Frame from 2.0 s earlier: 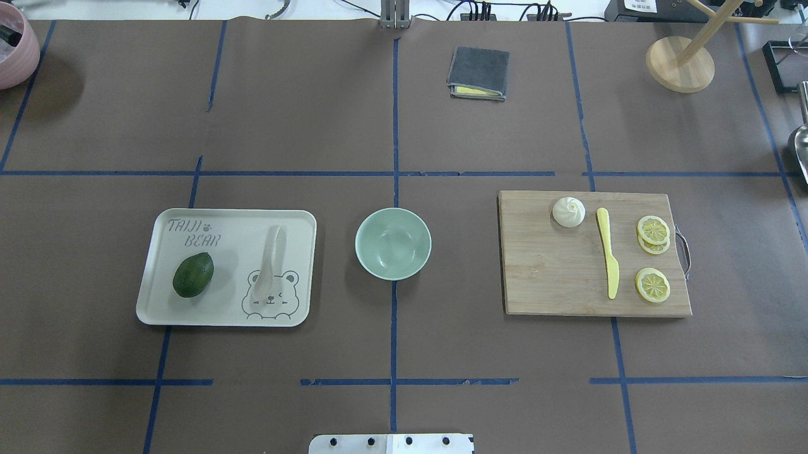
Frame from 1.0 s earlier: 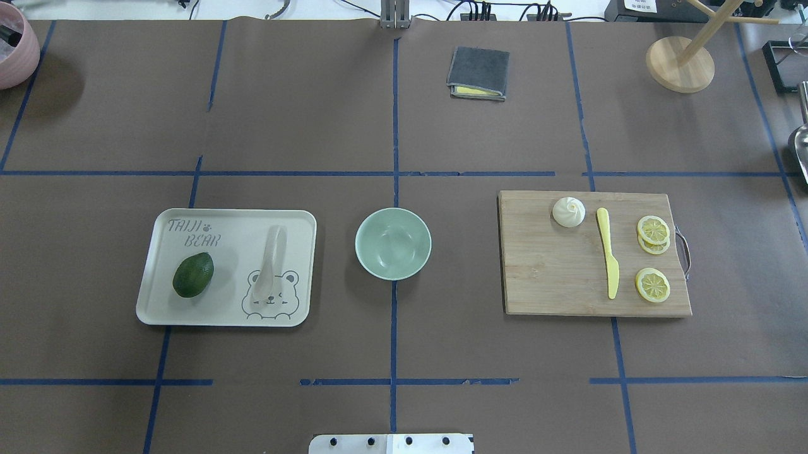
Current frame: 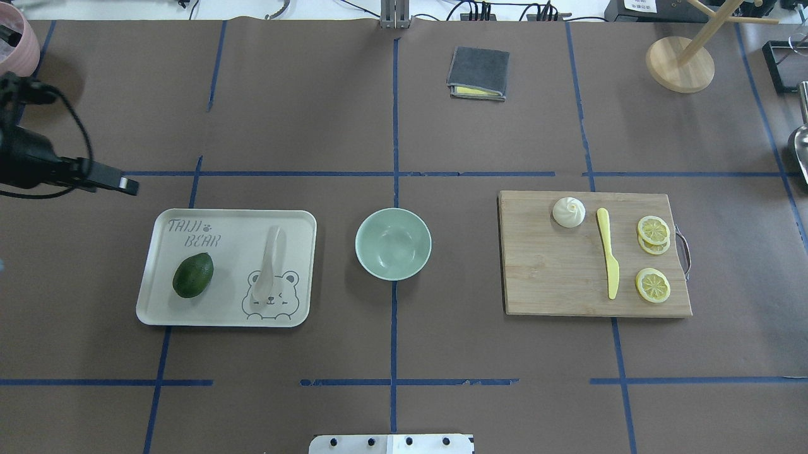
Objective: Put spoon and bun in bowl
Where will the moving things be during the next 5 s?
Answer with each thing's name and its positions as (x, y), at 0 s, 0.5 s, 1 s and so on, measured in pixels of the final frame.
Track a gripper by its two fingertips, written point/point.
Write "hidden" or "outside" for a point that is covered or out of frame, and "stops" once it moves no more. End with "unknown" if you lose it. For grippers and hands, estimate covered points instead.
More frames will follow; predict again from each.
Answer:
white soup spoon: (269, 266) (269, 266) (269, 266) (269, 266) (270, 265) (308, 248) (375, 228) (392, 231) stops
robot's left gripper: (98, 187)/(136, 190) (221, 213)/(265, 220) (250, 244)/(289, 252) (255, 252)/(285, 258) (270, 256)/(278, 258) (309, 236)/(317, 236) (378, 205)/(386, 204) (380, 208)/(398, 206) (339, 189)/(380, 185) (282, 161)/(324, 157) (276, 159)/(317, 155)
robot's right gripper: outside outside outside outside outside outside (760, 193)/(801, 189) (723, 199)/(764, 197) (648, 204)/(694, 207) (552, 205)/(598, 205) (537, 202)/(580, 202)

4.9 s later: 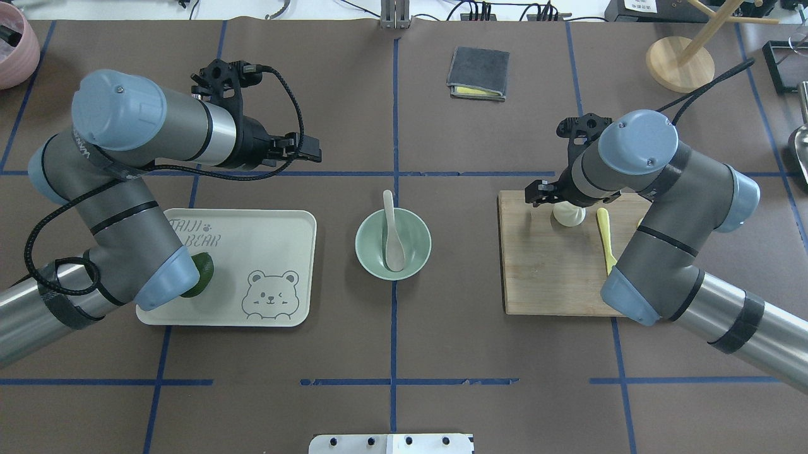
white steamed bun: (568, 212) (568, 212) (568, 212) (567, 212) (557, 209) (546, 207) (508, 212) (424, 231) (387, 237) (377, 243) (388, 261)
robot's left gripper: (276, 160)/(318, 155) (275, 160)/(316, 156) (275, 160)/(317, 156) (275, 160)/(317, 156) (274, 159)/(316, 155) (273, 159)/(314, 155) (246, 156)/(288, 151) (187, 145)/(229, 143) (179, 146)/(222, 145) (174, 148)/(217, 150) (123, 147)/(166, 157)
robot's right gripper: (537, 202)/(580, 202) (538, 195)/(582, 195) (552, 195)/(596, 196) (555, 207)/(598, 207) (553, 211)/(588, 212) (560, 211)/(569, 211) (502, 208)/(509, 209) (411, 231)/(419, 233) (376, 228)/(395, 235) (370, 220)/(416, 236) (432, 192)/(478, 210)

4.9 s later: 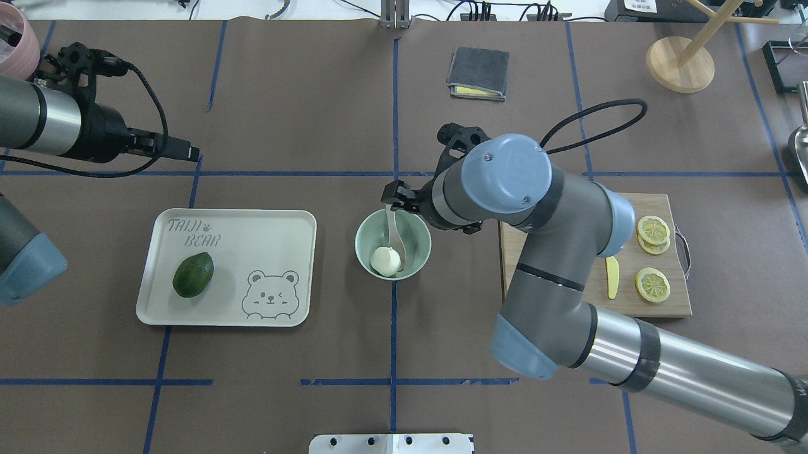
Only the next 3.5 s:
robot's left gripper: (149, 149)/(191, 156) (31, 139)/(75, 159) outside outside outside outside outside outside
robot's right gripper: (401, 204)/(447, 222) (544, 163)/(591, 180) (716, 173)/(767, 176) outside outside outside outside outside

